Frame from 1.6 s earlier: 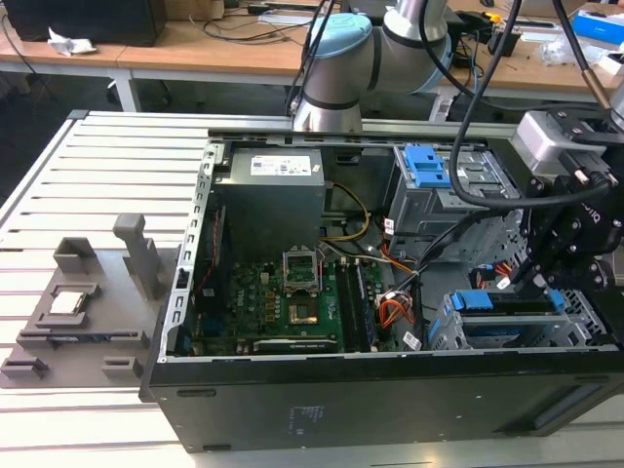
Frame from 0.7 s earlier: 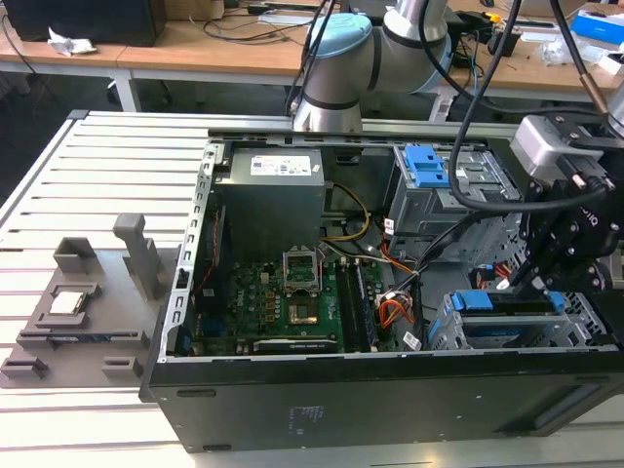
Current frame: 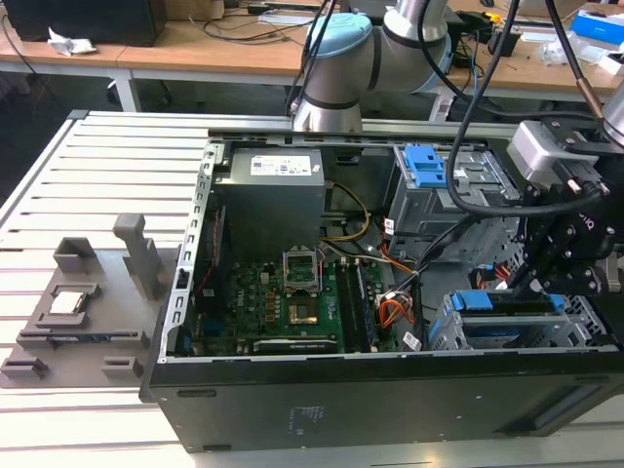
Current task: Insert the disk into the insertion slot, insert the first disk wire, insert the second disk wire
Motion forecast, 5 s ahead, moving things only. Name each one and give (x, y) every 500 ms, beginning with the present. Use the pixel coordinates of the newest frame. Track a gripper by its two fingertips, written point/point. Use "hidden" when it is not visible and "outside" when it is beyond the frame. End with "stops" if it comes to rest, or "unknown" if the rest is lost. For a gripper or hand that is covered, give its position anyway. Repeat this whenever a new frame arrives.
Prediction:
gripper: (523, 285)/(526, 291) (522, 285)/(525, 291) (522, 281)/(528, 293) (533, 265)/(539, 277) (538, 266)/(538, 266) (539, 262)/(539, 263) (541, 260)/(541, 261) (541, 260)/(541, 260) (541, 260)/(541, 260) (540, 258)/(542, 261) (535, 248)/(547, 269)

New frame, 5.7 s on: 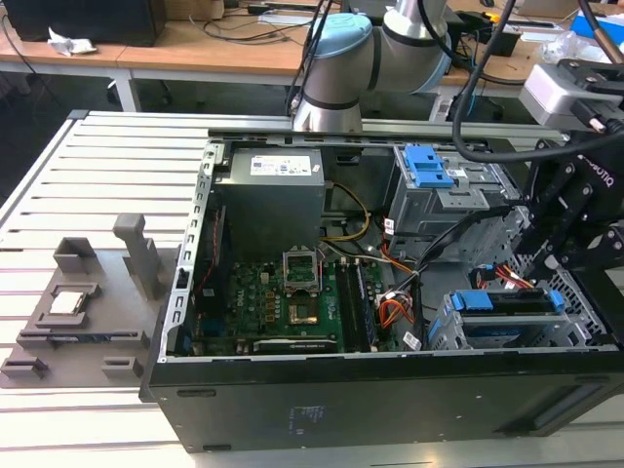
gripper: (528, 248)/(540, 269) (522, 249)/(534, 270) (516, 249)/(528, 270) (507, 250)/(518, 271) (502, 249)/(513, 270) (500, 247)/(510, 269) (490, 246)/(500, 267) (482, 241)/(492, 261) (482, 245)/(493, 263) (481, 249)/(492, 267) (482, 256)/(494, 273)

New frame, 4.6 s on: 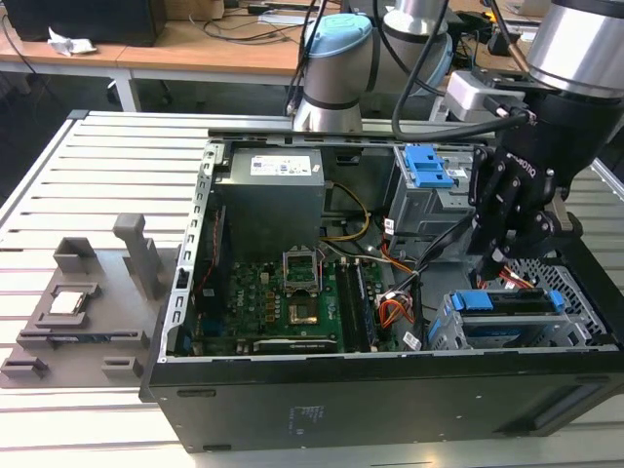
gripper: (481, 250)/(493, 268) (482, 257)/(494, 274) (484, 263)/(497, 280) (485, 265)/(496, 279) (489, 271)/(492, 274) (489, 271)/(492, 274) (489, 270)/(491, 273) (487, 267)/(489, 270) (485, 263)/(487, 266) (484, 258)/(486, 261) (483, 256)/(485, 259)

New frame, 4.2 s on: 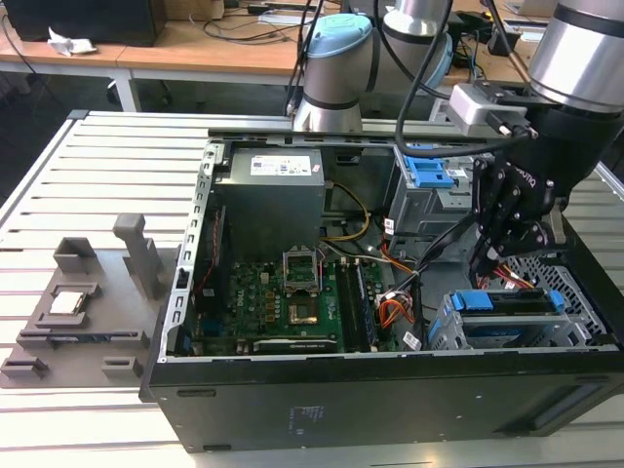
gripper: (485, 260)/(487, 264) (484, 257)/(485, 261) (483, 256)/(485, 259) (482, 255)/(484, 258) (481, 252)/(483, 256) (481, 252)/(483, 255) (480, 249)/(484, 258) (483, 245)/(490, 259) (489, 258)/(498, 271) (487, 254)/(496, 266) (486, 255)/(495, 267)

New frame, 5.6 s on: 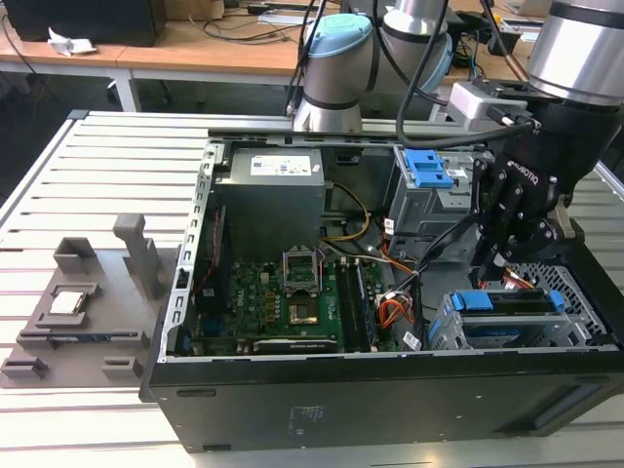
gripper: (486, 261)/(495, 273) (489, 268)/(498, 281) (492, 276)/(502, 289) (492, 277)/(502, 290) (495, 278)/(506, 290) (498, 284)/(509, 298) (501, 288)/(507, 295) (504, 291)/(504, 292) (504, 292)/(505, 292) (498, 285)/(510, 299) (493, 278)/(505, 292)

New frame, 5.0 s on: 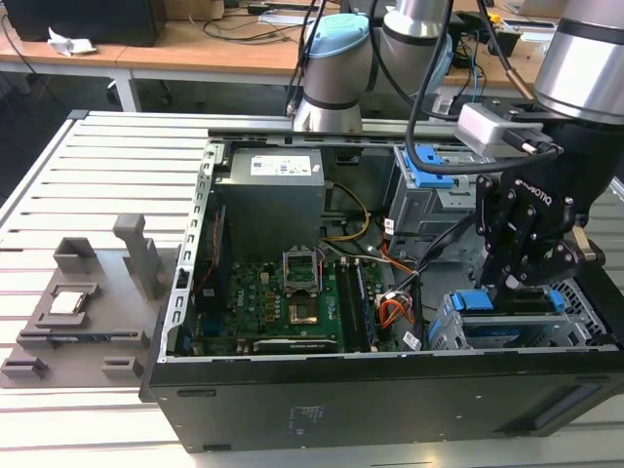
gripper: (493, 278)/(505, 292) (488, 277)/(500, 291) (488, 279)/(500, 293) (491, 282)/(497, 289) (491, 282)/(497, 289) (494, 277)/(500, 284) (494, 276)/(500, 284) (494, 276)/(499, 284) (494, 276)/(499, 284) (505, 277)/(509, 285) (508, 279)/(513, 287)

